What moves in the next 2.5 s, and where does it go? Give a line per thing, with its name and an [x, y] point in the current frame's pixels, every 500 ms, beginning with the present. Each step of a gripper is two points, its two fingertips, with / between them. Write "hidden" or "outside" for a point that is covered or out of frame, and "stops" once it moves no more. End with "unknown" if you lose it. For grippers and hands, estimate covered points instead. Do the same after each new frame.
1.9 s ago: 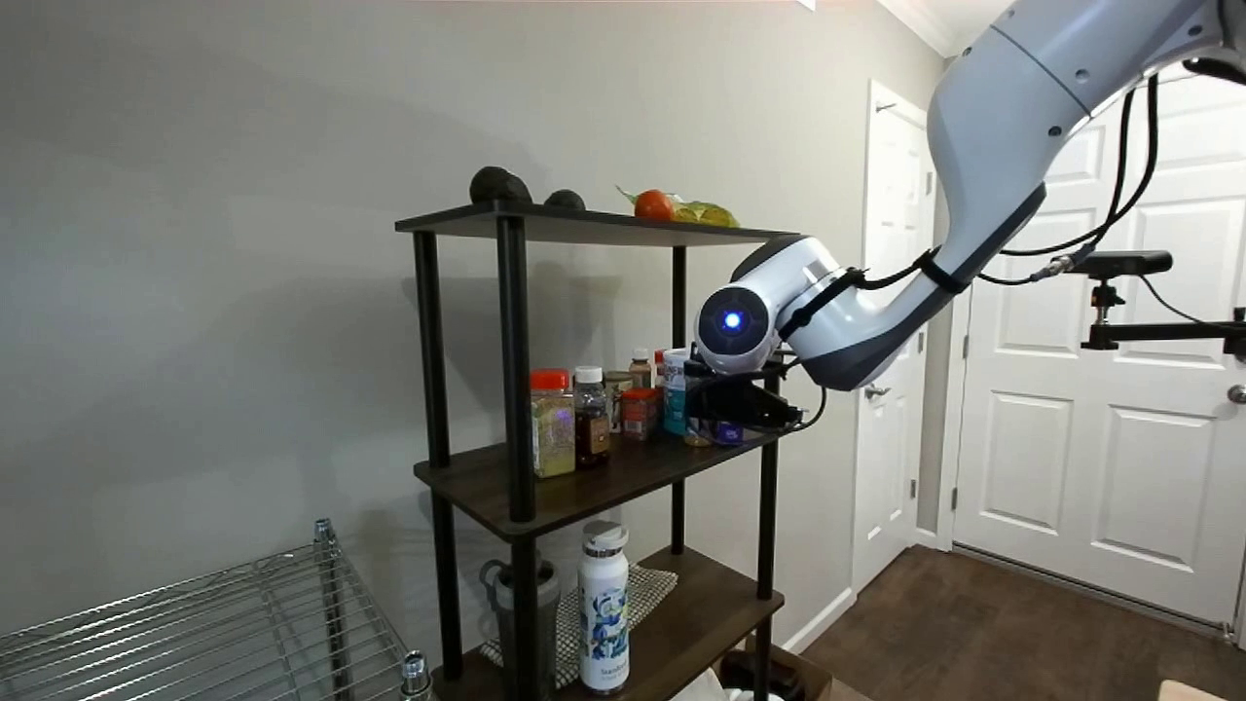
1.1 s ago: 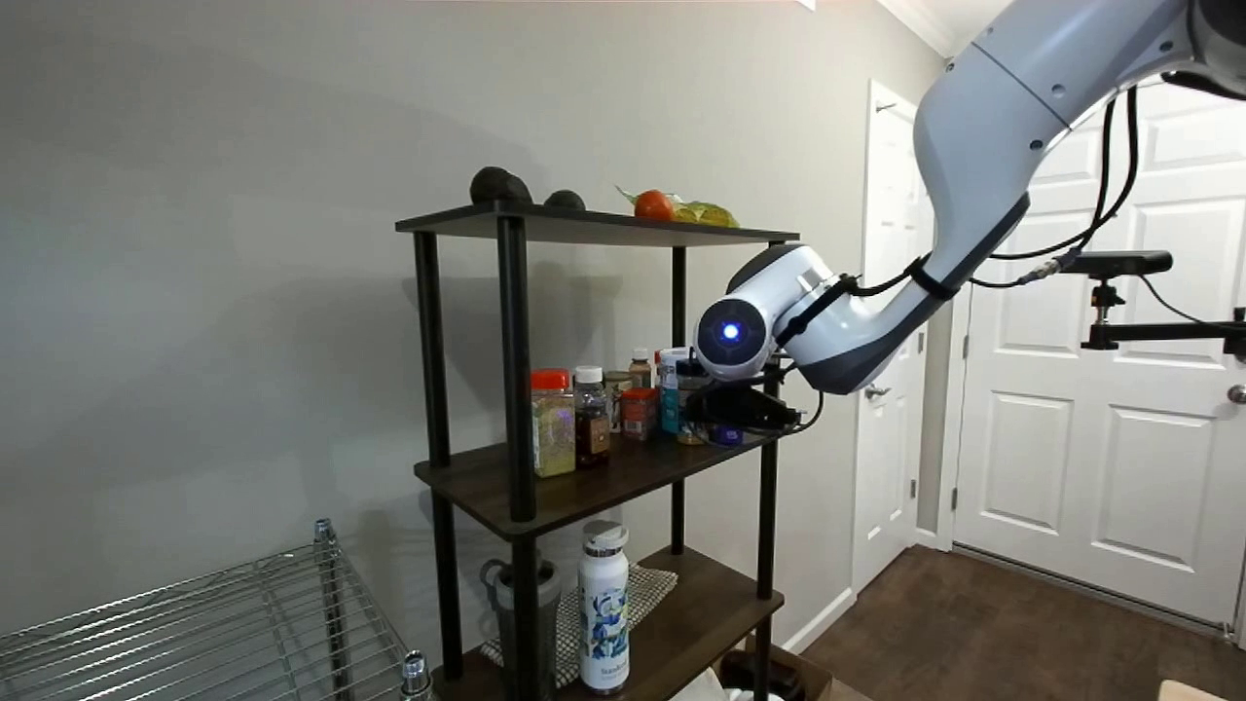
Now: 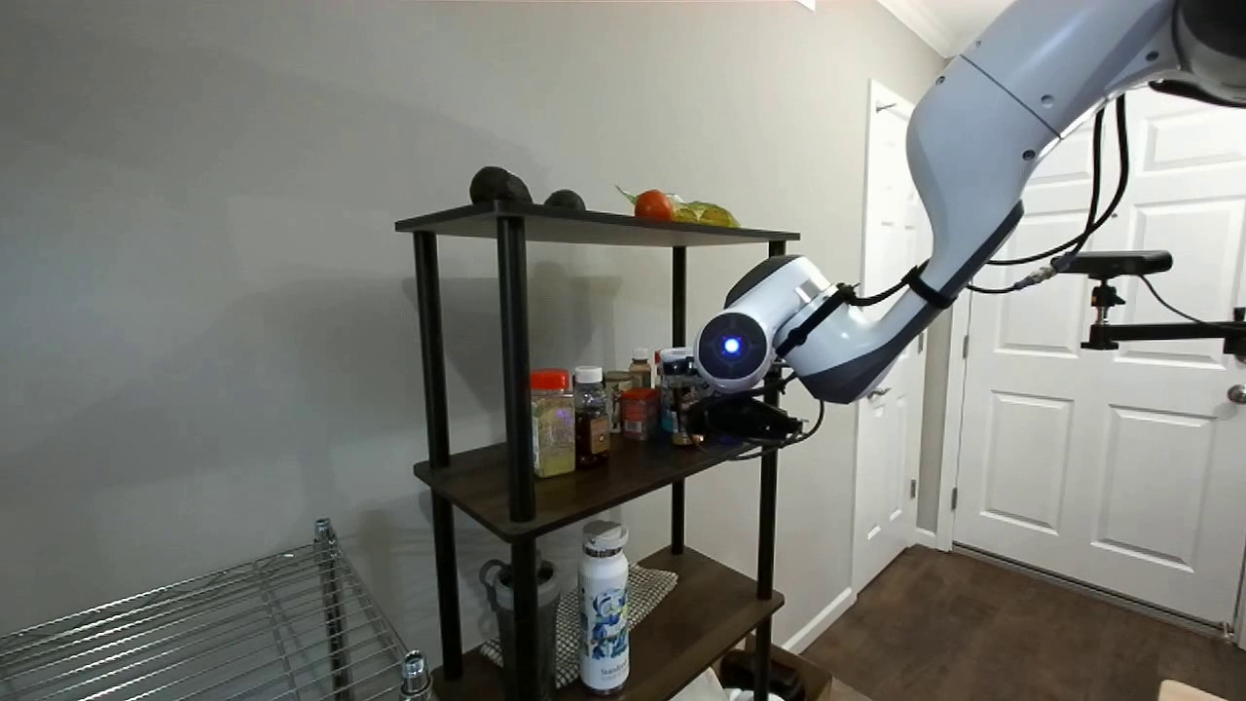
gripper: [759, 372]/[707, 369] [754, 386]/[701, 385] [761, 396]/[706, 396] [766, 406]/[707, 406] [767, 448]/[703, 445] [771, 467]/[704, 460]

